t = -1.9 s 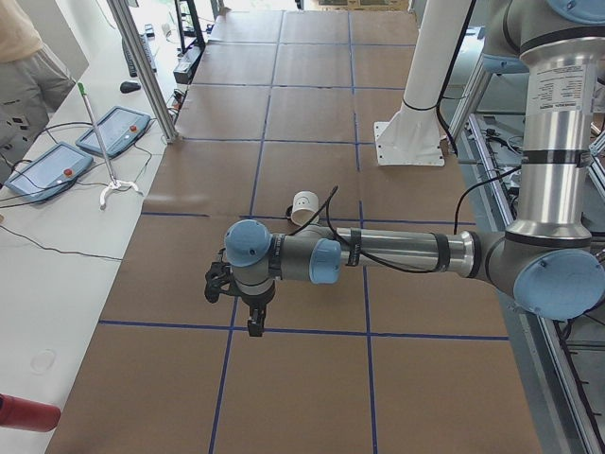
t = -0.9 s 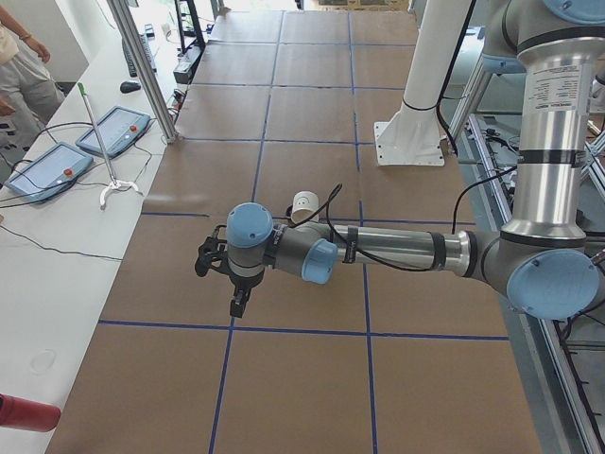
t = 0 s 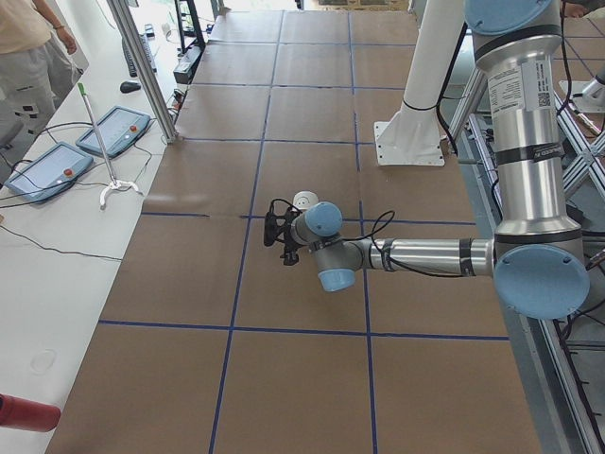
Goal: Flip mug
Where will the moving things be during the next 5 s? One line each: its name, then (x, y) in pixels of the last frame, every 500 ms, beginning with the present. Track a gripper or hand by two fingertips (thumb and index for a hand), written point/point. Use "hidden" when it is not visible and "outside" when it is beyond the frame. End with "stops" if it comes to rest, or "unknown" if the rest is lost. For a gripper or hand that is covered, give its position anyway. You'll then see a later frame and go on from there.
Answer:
white mug with black handle: (303, 208) (303, 208) (303, 208) (303, 208) (305, 203) (299, 192) (297, 177) (295, 162) (295, 152) (295, 142) (295, 138)
human hand on the left: outside outside (33, 69)/(33, 78) outside outside outside outside outside outside (44, 68)/(48, 76) (44, 68)/(48, 76)
human hand on the right: (67, 47)/(70, 54) (77, 39)/(80, 46) (87, 33)/(91, 39) (72, 44)/(75, 51) (53, 61)/(58, 67) (50, 57)/(55, 63) outside outside outside outside outside
robot's left gripper: (281, 257)/(283, 229) (297, 224)/(298, 197) (295, 216)/(298, 191) (304, 209)/(308, 187) (317, 200)/(319, 191) (311, 187)/(311, 185) (300, 176)/(300, 174) (291, 149)/(291, 147) (289, 123)/(289, 122) (292, 124)/(292, 123) (298, 128)/(297, 127)

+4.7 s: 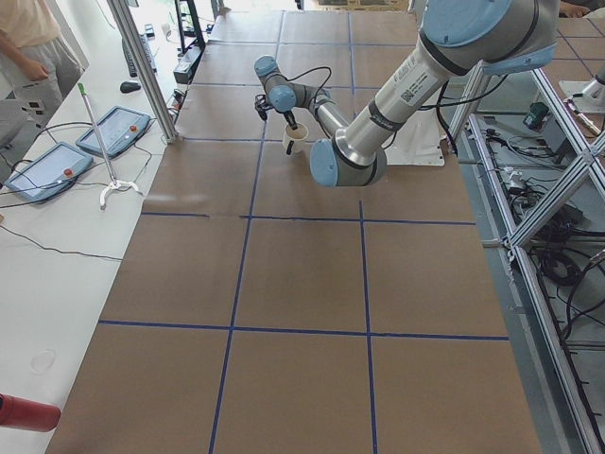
human hand on the left: (44, 68)/(48, 76) (43, 68)/(48, 76) (42, 68)/(47, 77) (40, 69)/(44, 79) (36, 72)/(41, 81) (38, 73)/(42, 81) (46, 70)/(51, 79) (55, 67)/(60, 77) (62, 73)/(66, 83) (67, 82)/(70, 92) (72, 85)/(74, 97)
robot's left gripper: (294, 129)/(294, 128) (300, 127)/(299, 126) (288, 124)/(284, 111) (266, 142)/(265, 122) (241, 223)/(252, 200) (249, 314)/(261, 284) (257, 333)/(269, 301) stops

